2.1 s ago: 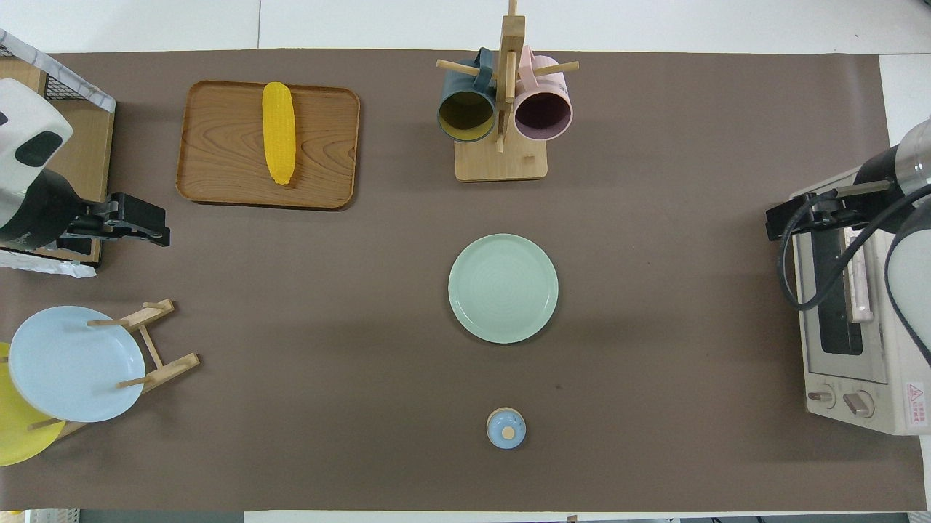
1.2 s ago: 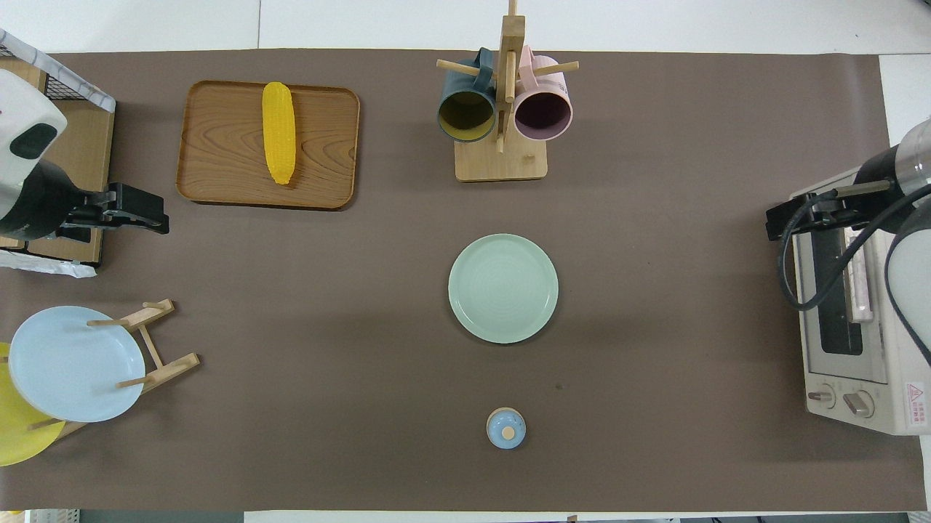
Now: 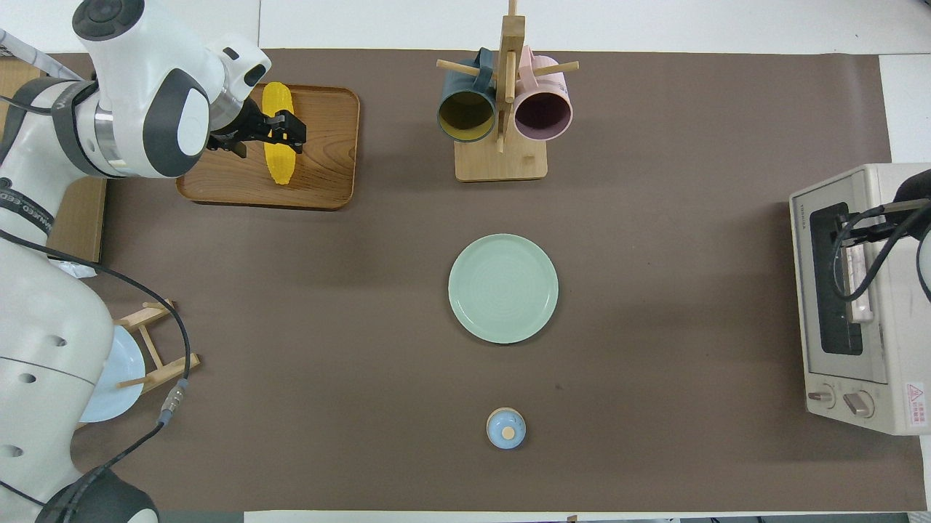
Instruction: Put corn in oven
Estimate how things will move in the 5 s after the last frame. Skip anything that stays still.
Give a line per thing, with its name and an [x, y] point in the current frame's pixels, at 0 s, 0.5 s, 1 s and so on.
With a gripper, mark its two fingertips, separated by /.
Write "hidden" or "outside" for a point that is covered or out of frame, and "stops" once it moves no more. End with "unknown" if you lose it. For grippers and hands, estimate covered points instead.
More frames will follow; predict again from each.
yellow corn cob: [279, 132] [279, 132] [279, 132] [279, 132] [276, 132] [277, 136] [303, 169] [398, 242] [458, 289] [486, 294] [500, 288]
toaster oven door with glass window: [838, 278] [838, 278] [838, 278] [837, 278] [831, 278] [818, 278] [780, 281] [762, 284] [755, 285] stops
robot's left gripper: [295, 144]/[244, 148] [301, 140]/[252, 144] [302, 135]/[254, 139] [303, 132]/[256, 135] [292, 131]/[264, 133] [292, 121]/[262, 125] [318, 163]/[283, 170] [423, 237]/[389, 242] [487, 281]/[455, 283] [509, 273]/[478, 276] [515, 274]/[484, 276]
robot's right gripper: [848, 238]/[837, 239] [841, 255]/[841, 255] [858, 263]/[857, 263] [861, 273]/[860, 273] [840, 276]/[840, 276] [795, 277]/[795, 277] [744, 280]/[743, 280] [710, 282]/[710, 282] [697, 285]/[696, 285] [679, 276]/[660, 278] [705, 265]/[656, 271]

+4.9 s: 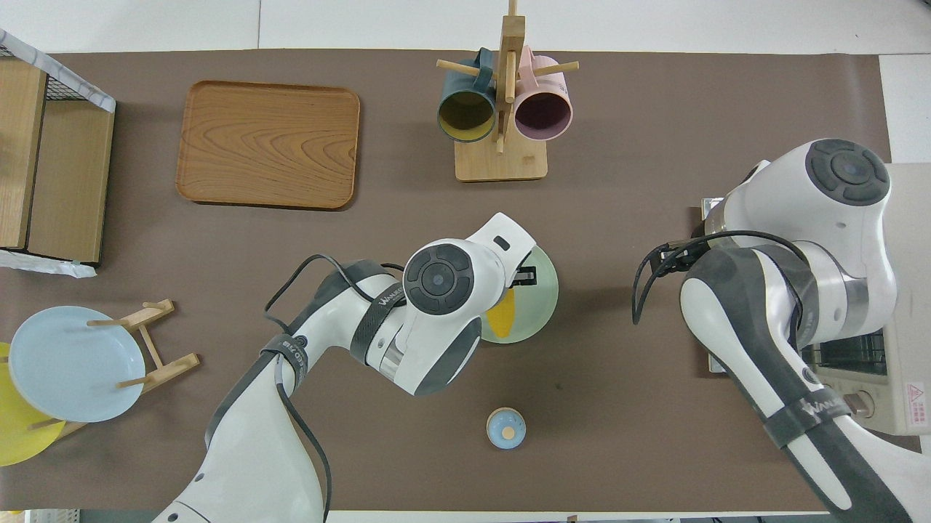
yellow corn cob: [500, 288] [500, 288] [500, 288] [500, 288] hidden [500, 288] [500, 288] [503, 286] [566, 271] [677, 251] hidden
light green plate: [503, 288] [503, 288] [503, 288] [503, 288] [503, 288] [503, 288] [503, 288] [508, 288] [564, 274] [674, 260] [770, 264]
robot's left gripper: [515, 274]/[485, 276] [514, 275]/[479, 277] [512, 262]/[460, 268] [432, 233]/[372, 247] [253, 198]/[189, 210] [153, 224]/[80, 230] [154, 256]/[79, 256] [153, 247]/[76, 244] stops
robot's right gripper: [702, 265]/[658, 270] [715, 270]/[659, 280] [705, 265]/[651, 274] [650, 259]/[589, 265] [523, 282]/[460, 285] [465, 301]/[411, 307] [459, 306]/[437, 312] [461, 307]/[452, 310] [495, 290]/[494, 291] [602, 257]/[601, 258] [713, 293]/[712, 294]

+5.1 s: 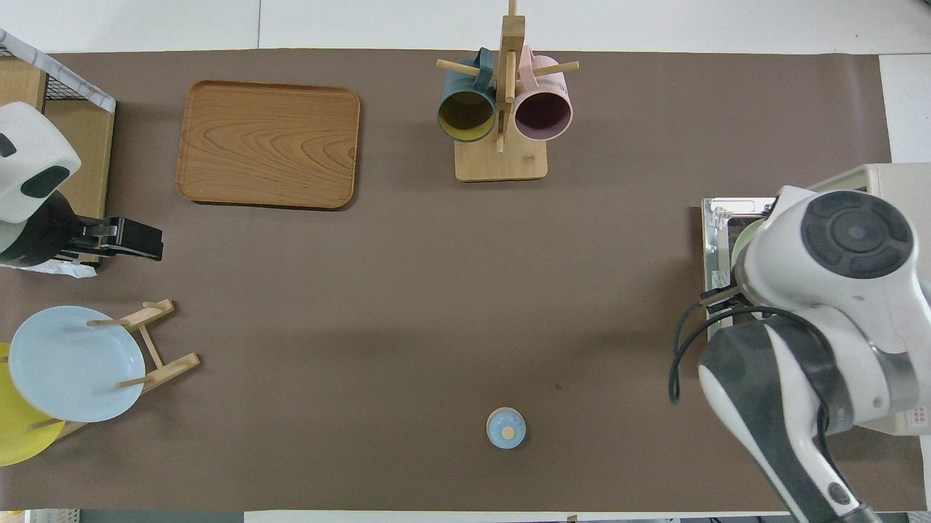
yellow corn cob: hidden hidden [849, 274] [844, 281] [833, 284] hidden [831, 285] [831, 285] [831, 285] [831, 285] hidden
light green plate: [788, 267] [810, 276] [849, 278] [842, 284] [830, 288] hidden [828, 289] [828, 289] [828, 289] [831, 289] hidden
toaster oven door with glass window: [754, 285] [754, 285] [754, 285] [754, 285] [754, 285] [754, 285] [754, 285] [754, 285] [754, 285] [765, 283] [796, 279]
robot's right gripper: [739, 293]/[738, 294] [768, 298]/[766, 299] [817, 304]/[815, 305] [822, 305]/[805, 312] [818, 304]/[797, 313] [716, 299]/[715, 299] [676, 319]/[675, 319] [695, 329]/[695, 329] [701, 330]/[700, 330] [720, 320]/[720, 321] [793, 300]/[792, 300]

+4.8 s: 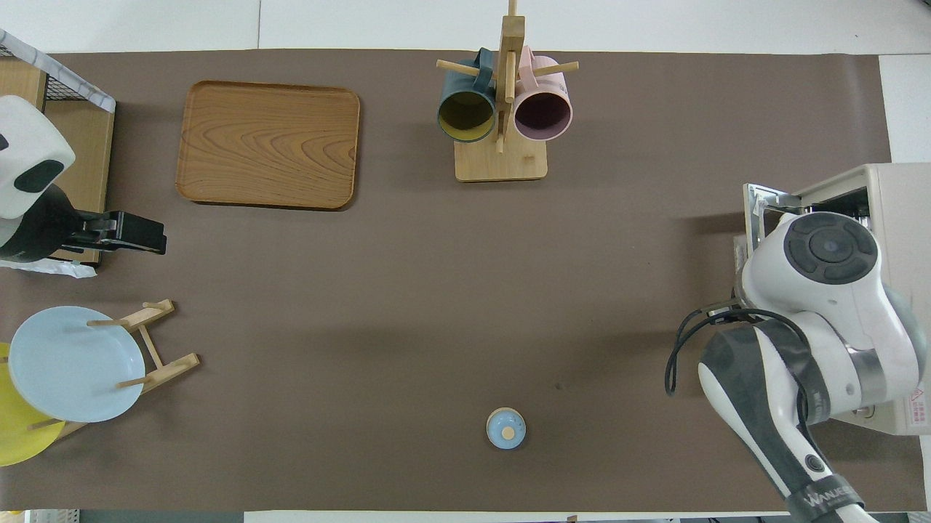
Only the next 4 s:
toaster oven door with glass window: [777, 280] [817, 278] [836, 278] stops
robot's right gripper: [754, 307]/[754, 308] [832, 298]/[831, 298] [869, 296]/[869, 296] [867, 267]/[867, 267] [793, 251]/[793, 251] [817, 247]/[769, 256] [844, 237]/[769, 251] [873, 237]/[795, 249] [877, 235]/[798, 244]

